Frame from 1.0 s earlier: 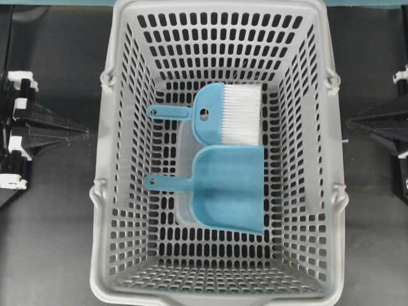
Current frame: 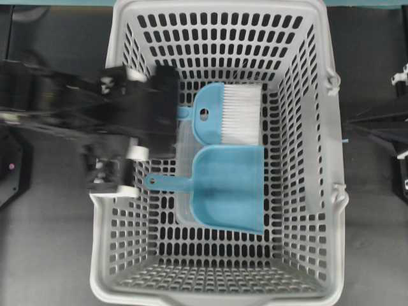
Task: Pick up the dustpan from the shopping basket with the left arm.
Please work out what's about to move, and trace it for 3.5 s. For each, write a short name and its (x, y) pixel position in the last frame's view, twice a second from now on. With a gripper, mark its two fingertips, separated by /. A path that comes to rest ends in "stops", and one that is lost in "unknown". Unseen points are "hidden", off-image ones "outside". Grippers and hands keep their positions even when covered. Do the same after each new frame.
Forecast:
blue plastic dustpan: (220, 187) (220, 187) (220, 187) (219, 171) (217, 155) stops
robot's left gripper: (170, 147)/(170, 152) (190, 147)/(185, 196) (188, 162)/(183, 205) (191, 167)/(189, 185) (173, 142)/(171, 163) (173, 140)/(171, 161) (173, 142)/(171, 163) (173, 145)/(171, 166)

